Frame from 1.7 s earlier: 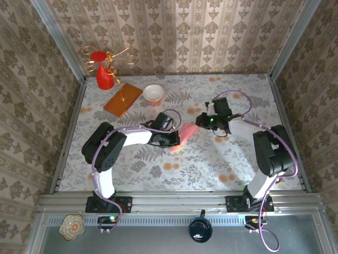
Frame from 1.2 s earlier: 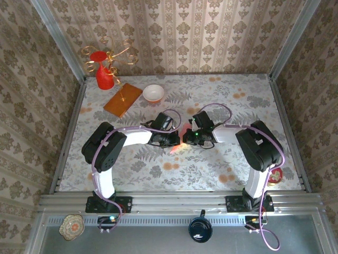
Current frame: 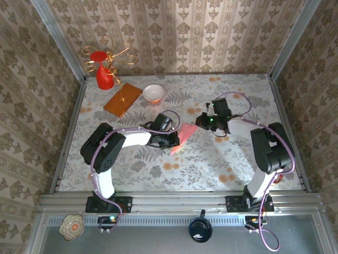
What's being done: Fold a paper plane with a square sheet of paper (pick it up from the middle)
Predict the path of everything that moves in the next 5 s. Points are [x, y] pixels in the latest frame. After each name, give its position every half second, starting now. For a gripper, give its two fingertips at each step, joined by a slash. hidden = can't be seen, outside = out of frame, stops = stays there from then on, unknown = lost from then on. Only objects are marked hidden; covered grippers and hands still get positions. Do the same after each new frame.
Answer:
robot's left gripper: [178, 144]/[179, 144] [178, 146]/[178, 146] [181, 141]/[181, 141] [181, 143]/[181, 143] [175, 154]/[176, 154] [167, 158]/[168, 158] [139, 135]/[148, 131] [122, 140]/[137, 134] stops
robot's right gripper: [196, 122]/[197, 123] [186, 135]/[186, 135] [185, 134]/[185, 134] [185, 134]/[185, 134] [185, 134]/[186, 134] [186, 134]/[186, 134] [182, 127]/[191, 128] [177, 131]/[187, 132] [182, 134]/[191, 134] [176, 132]/[186, 133] [181, 134]/[188, 134]

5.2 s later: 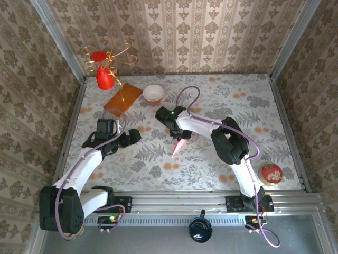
pink folded paper: [182, 137] [178, 133] [173, 132] [167, 137] [166, 139] [168, 138] [171, 138] [173, 137] stops
robot's left gripper: [123, 142]/[138, 136] [123, 142]/[138, 136] [125, 142]/[139, 136] [136, 142]/[149, 136] [151, 147]/[160, 142] [158, 140]/[164, 137] [162, 137]/[163, 136] [164, 131]/[165, 131] [165, 134]/[165, 134] stops
robot's right gripper: [182, 134]/[188, 134] [187, 132]/[187, 132] [171, 124]/[171, 124] [169, 132]/[169, 133] [175, 136]/[176, 136] [176, 136]/[176, 136] [178, 136]/[178, 136] [187, 132]/[187, 132] [188, 135]/[189, 136] [188, 132]/[193, 134] [178, 142]/[183, 143]

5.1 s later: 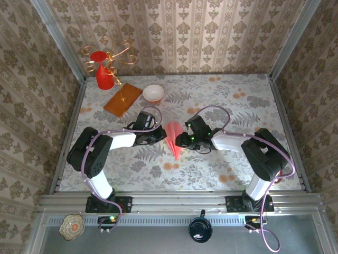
pink folded paper: [175, 137] [175, 138] [175, 137] [175, 137] [175, 137] [175, 138] [177, 137] [181, 126] [183, 116] stops
robot's left gripper: [166, 135]/[166, 135] [166, 136]/[166, 135] [166, 136]/[166, 136] [166, 136]/[166, 136] [166, 136]/[166, 136] [167, 135]/[167, 135] [165, 135]/[167, 134] [141, 132]/[149, 127] [126, 140]/[140, 132] stops
robot's right gripper: [177, 142]/[183, 143] [175, 143]/[181, 144] [178, 141]/[185, 142] [179, 142]/[185, 143] [175, 142]/[181, 143] [172, 146]/[179, 146] [177, 144]/[180, 144] [184, 132]/[185, 132] [186, 120]/[188, 120] [186, 124]/[189, 123] [185, 123]/[189, 123]

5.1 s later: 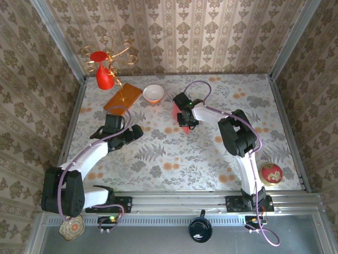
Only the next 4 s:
robot's left gripper: [124, 141]/[140, 133] [124, 141]/[139, 133] [120, 133]/[136, 125] [98, 124]/[115, 115] [92, 131]/[111, 125] [98, 125]/[116, 123] [102, 123]/[120, 122] [103, 119]/[121, 119] [103, 119]/[121, 120]
robot's right gripper: [185, 123]/[190, 122] [186, 121]/[191, 121] [186, 115]/[194, 115] [216, 103]/[235, 107] [242, 121]/[261, 127] [234, 116]/[252, 119] [230, 117]/[248, 118] stops

